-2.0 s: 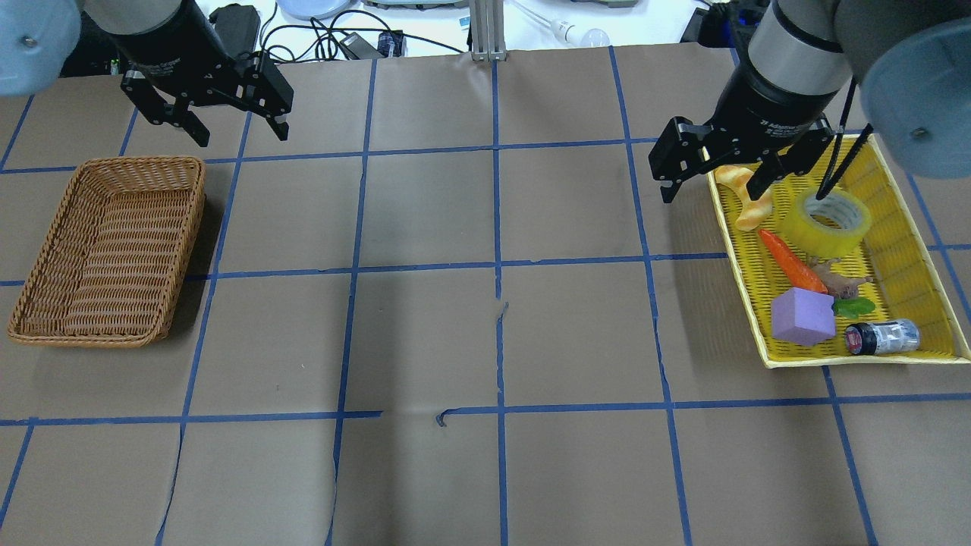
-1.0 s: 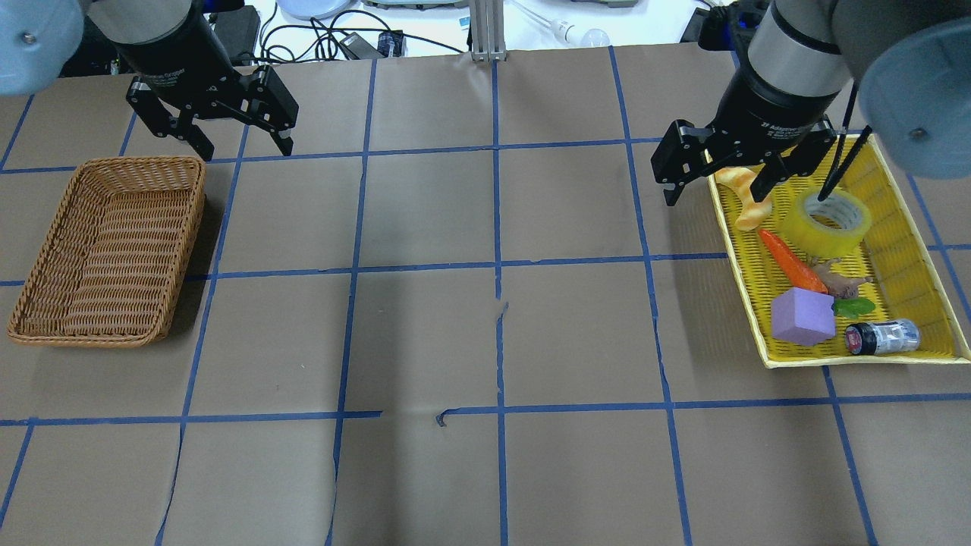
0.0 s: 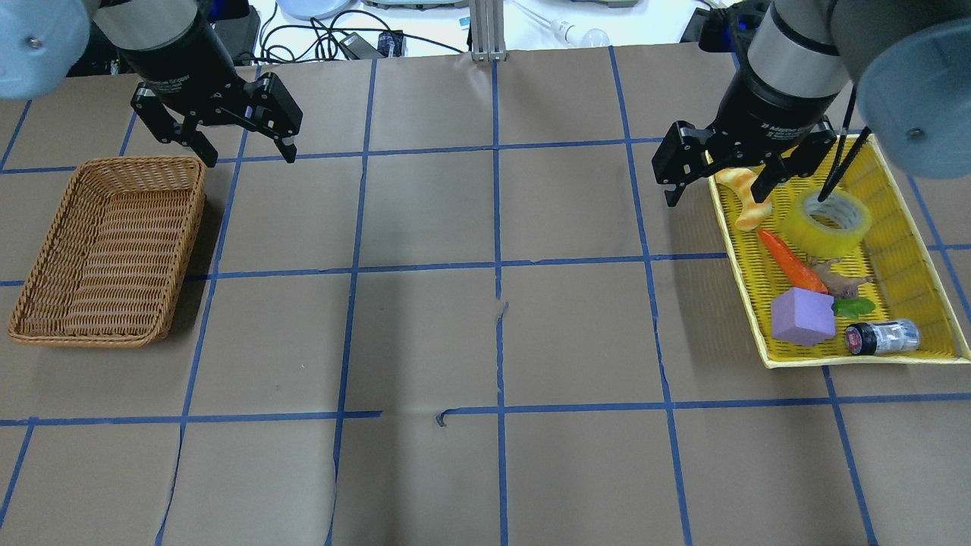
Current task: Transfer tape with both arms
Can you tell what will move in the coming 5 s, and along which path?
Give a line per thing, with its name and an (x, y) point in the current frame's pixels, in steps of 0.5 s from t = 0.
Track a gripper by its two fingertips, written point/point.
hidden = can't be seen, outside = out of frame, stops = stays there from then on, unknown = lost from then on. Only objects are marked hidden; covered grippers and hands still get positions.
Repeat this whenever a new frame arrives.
yellow tape roll: (828, 223) (828, 223) (828, 223) (828, 223) (830, 222) (840, 217) (757, 228) (644, 245) (532, 261) (482, 284) (443, 307)
robot's right gripper: (674, 196)/(752, 194) (681, 188)/(757, 186) (752, 167)/(819, 166) (806, 191)/(862, 178) (794, 214)/(842, 204) (807, 216)/(820, 214) (803, 179)/(817, 178) (652, 175)/(666, 176) (504, 233)/(517, 236) (427, 284)/(439, 288) (414, 271)/(440, 279)

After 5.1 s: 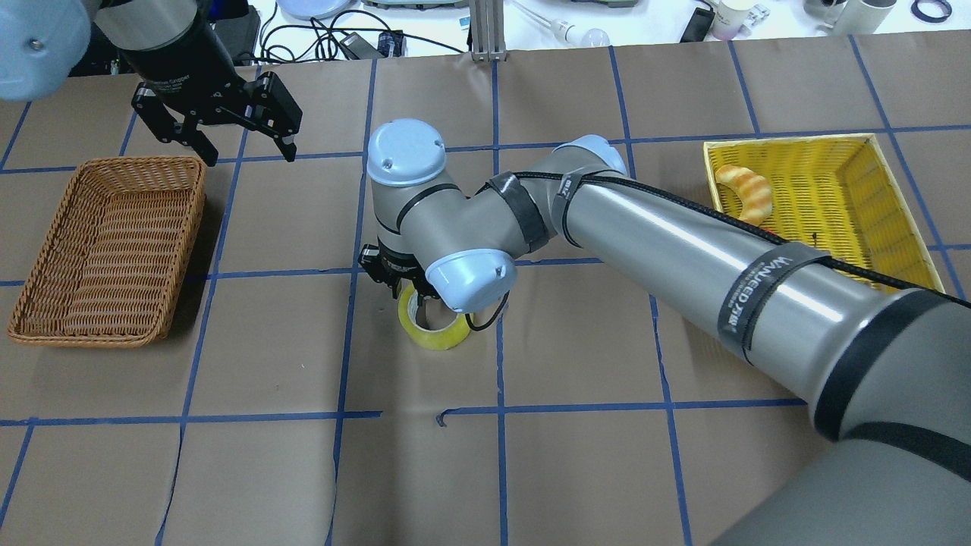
yellow tape roll: (435, 311) (435, 310) (435, 310) (435, 309) (435, 309) (435, 309) (435, 309) (437, 307) (435, 296) (385, 269) (295, 231)
robot's left gripper: (218, 161)/(290, 156) (222, 164)/(293, 158) (269, 193)/(340, 189) (323, 237)/(387, 230) (365, 281)/(423, 275) (383, 290)/(439, 285) (387, 294)/(441, 290) (391, 302)/(436, 299) (406, 299)/(419, 299) (351, 267)/(364, 268) (222, 225)/(235, 226)
robot's right gripper: (421, 260)/(454, 269) (546, 182)/(607, 193) (668, 151)/(740, 155) (685, 149)/(762, 152) stops

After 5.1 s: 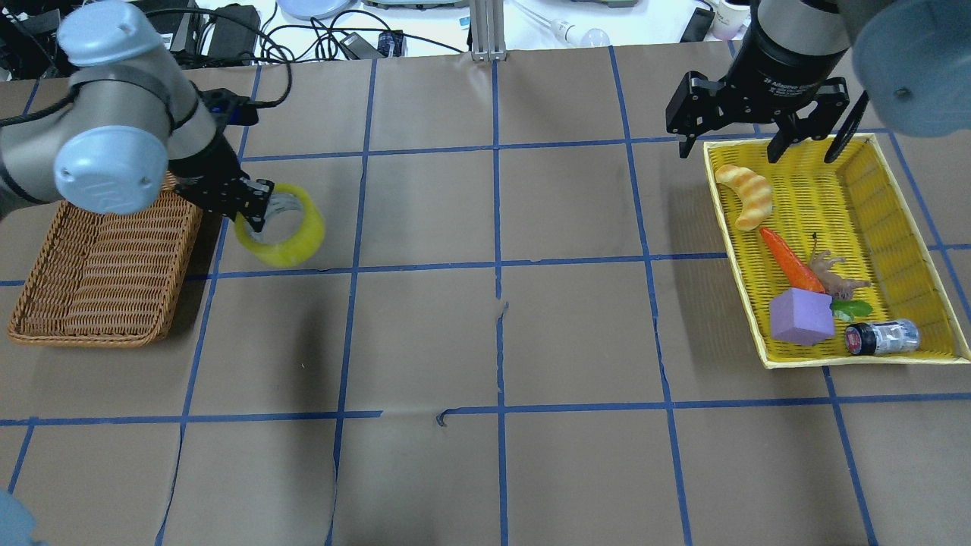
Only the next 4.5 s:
yellow tape roll: (279, 224) (195, 234) (127, 246) (117, 260) stops
robot's left gripper: (195, 227)/(207, 228) (106, 236)/(118, 238) (96, 245)/(108, 247) (87, 257)/(98, 259) (63, 237)/(106, 245) (73, 192)/(126, 202) (141, 174)/(199, 173) (189, 165)/(255, 159) (211, 163)/(285, 161) (237, 176)/(313, 176)

